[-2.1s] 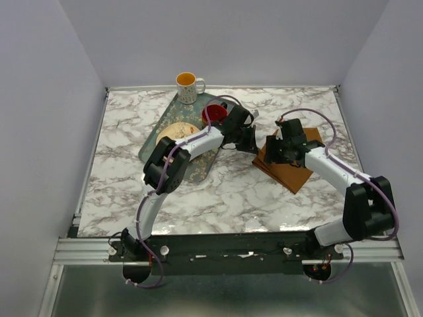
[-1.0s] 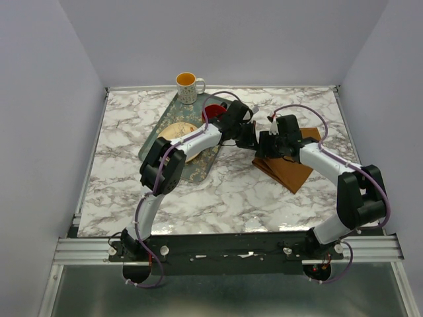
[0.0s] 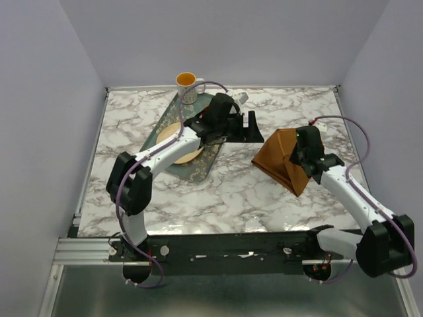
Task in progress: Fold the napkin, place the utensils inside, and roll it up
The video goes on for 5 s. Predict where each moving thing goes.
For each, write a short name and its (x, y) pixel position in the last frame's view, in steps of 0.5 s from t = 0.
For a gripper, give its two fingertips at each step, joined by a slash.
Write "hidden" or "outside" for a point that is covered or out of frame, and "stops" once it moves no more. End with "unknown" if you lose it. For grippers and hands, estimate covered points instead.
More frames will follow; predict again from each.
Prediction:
robot's left gripper: (248, 140)/(263, 140) (239, 145)/(254, 145) (240, 143)/(254, 143) (241, 149)/(255, 149) (241, 150)/(255, 149) (237, 159)/(250, 158) stops
robot's right gripper: (295, 155)/(295, 155) (329, 184)/(329, 184) (337, 169)/(337, 169) (350, 185)/(350, 185) (352, 183)/(352, 183) (355, 195)/(355, 195) (355, 184)/(355, 184) (313, 165)/(313, 165) (289, 151)/(289, 151) (276, 148)/(276, 148) (273, 154)/(273, 154)

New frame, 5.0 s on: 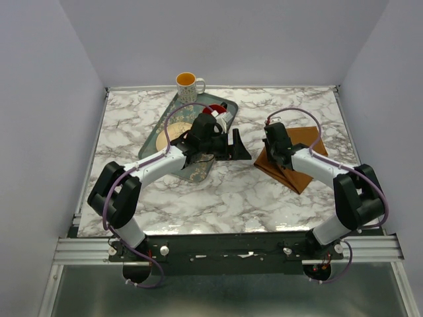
robot's left gripper: (238, 158)/(251, 157) (238, 158)/(251, 157) (239, 156)/(252, 155) (260, 151)/(265, 150) (268, 155)/(271, 154) (260, 163)/(263, 162) (261, 147)/(265, 147) (248, 152)/(252, 152) (236, 151)/(240, 151) (230, 155)/(234, 155) (230, 154)/(234, 154)
robot's right gripper: (273, 154)/(273, 154) (271, 160)/(271, 160) (264, 162)/(276, 159) (288, 156)/(289, 156) (277, 165)/(277, 165) (275, 167)/(275, 167) (271, 155)/(272, 155) (265, 161)/(267, 161) (272, 161)/(282, 157) (273, 177)/(281, 168) (275, 183)/(282, 173)

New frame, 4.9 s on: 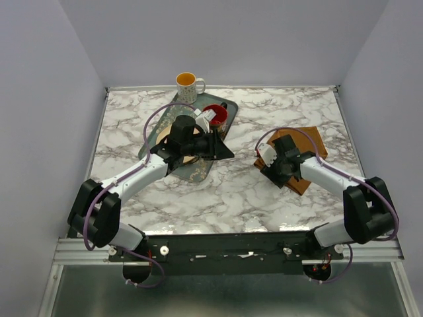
brown cloth napkin: (293, 158) (293, 158) (293, 158) (293, 158) (293, 158) (293, 159) (287, 162) (284, 164) (280, 165) (276, 169) (276, 174)
robot's left gripper: (231, 154)/(234, 154) (228, 154)/(235, 154) (224, 155)/(236, 154) (224, 154)/(236, 153) (223, 154)/(235, 153) (223, 155)/(235, 154) (228, 164)/(239, 161) (238, 172)/(251, 171) (237, 175)/(248, 175) (232, 173)/(244, 174) (231, 175)/(243, 176)
robot's right gripper: (275, 183)/(283, 173) (276, 181)/(283, 171) (277, 180)/(283, 171) (276, 178)/(281, 171) (278, 177)/(280, 174) (279, 175)/(279, 175) (270, 178)/(270, 178) (267, 179)/(267, 179) (261, 179)/(261, 179) (253, 179)/(253, 179) (248, 182)/(248, 182)

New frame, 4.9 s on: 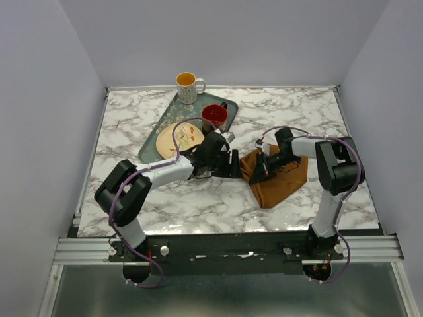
robot's left gripper: (230, 175)/(242, 176) (234, 175)/(249, 173) (237, 173)/(252, 166) (239, 174)/(252, 165) (240, 172)/(246, 168) (242, 170)/(242, 170) stops
robot's right gripper: (249, 183)/(249, 183) (248, 183)/(248, 183) (249, 182)/(249, 182) (249, 180)/(249, 180) (249, 179)/(249, 179) (249, 179)/(249, 179) (250, 173)/(255, 171) (256, 165)/(271, 160) (246, 187)/(263, 179) (246, 191)/(258, 185) (247, 196)/(251, 194)

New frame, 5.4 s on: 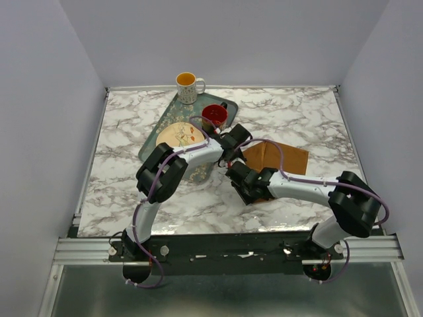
robot's right gripper: (246, 198)/(251, 195) (250, 195)/(250, 195) (255, 185)/(255, 185) (258, 189)/(258, 189) (265, 192)/(265, 192) (263, 192)/(264, 192) (256, 189)/(264, 188) (247, 186)/(265, 182) (246, 186)/(258, 183) (249, 184)/(264, 181) (248, 188)/(259, 185)

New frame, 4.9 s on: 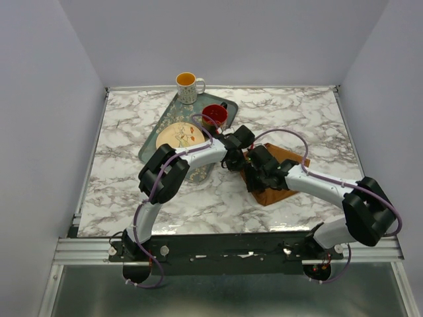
brown cloth napkin: (274, 174) (274, 174) (274, 173) (271, 174) (262, 176) (258, 177) (255, 178) stops
robot's left gripper: (240, 169)/(240, 169) (240, 169)/(240, 169) (240, 169)/(240, 169) (236, 167)/(238, 167) (227, 158)/(244, 154) (211, 158)/(228, 157) (223, 169)/(224, 168) (230, 169)/(230, 169) stops
robot's right gripper: (248, 187)/(260, 184) (247, 189)/(257, 186) (252, 187)/(253, 187) (246, 187)/(246, 187) (240, 188)/(240, 188) (237, 189)/(237, 189) (236, 192)/(236, 192) (236, 192)/(236, 192) (236, 192)/(236, 192) (239, 190)/(242, 190) (238, 189)/(248, 188)

